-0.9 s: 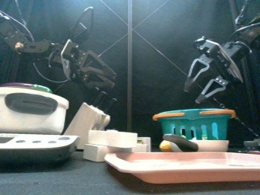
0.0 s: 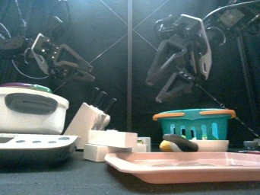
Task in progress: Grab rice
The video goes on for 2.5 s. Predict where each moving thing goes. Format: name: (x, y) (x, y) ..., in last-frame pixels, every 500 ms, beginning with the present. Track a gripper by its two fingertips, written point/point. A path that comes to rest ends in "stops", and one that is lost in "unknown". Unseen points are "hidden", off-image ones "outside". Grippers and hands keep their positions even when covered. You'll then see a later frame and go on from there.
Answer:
left gripper: (92, 68)/(94, 79) (87, 66)/(89, 77) (81, 64)/(85, 75) (76, 62)/(80, 73) stops
right gripper: (148, 84)/(158, 101) (133, 99)/(146, 112) (118, 115)/(135, 123) (102, 130)/(123, 133) (102, 137)/(120, 135) (101, 140)/(117, 136)

